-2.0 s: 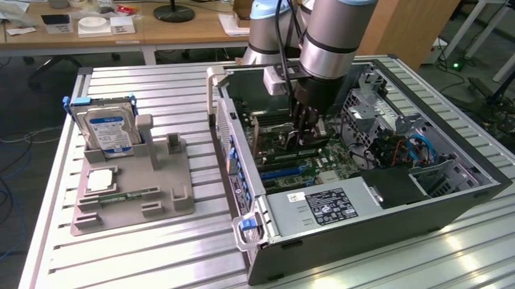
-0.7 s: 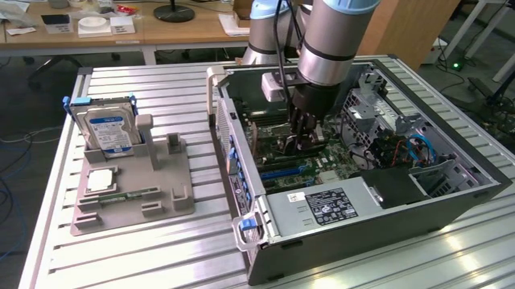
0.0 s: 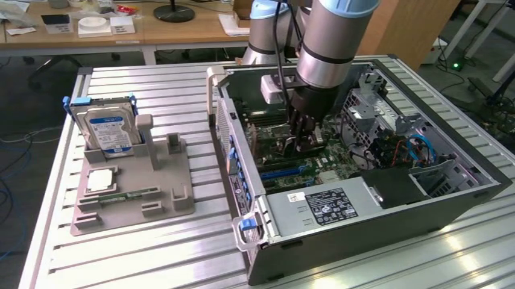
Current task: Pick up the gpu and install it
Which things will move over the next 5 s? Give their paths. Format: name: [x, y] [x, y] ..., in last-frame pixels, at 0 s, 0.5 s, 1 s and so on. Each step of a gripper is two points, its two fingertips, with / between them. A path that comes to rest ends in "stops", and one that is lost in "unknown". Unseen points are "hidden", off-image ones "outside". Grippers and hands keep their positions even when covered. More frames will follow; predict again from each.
gripper: [293, 148]/[296, 154] [292, 148]/[295, 155] [293, 150]/[296, 157] [293, 151]/[296, 158] [293, 152]/[296, 159] [292, 153]/[295, 159] [292, 153]/[295, 159] [293, 154]/[296, 160] [292, 155]/[295, 161] stops

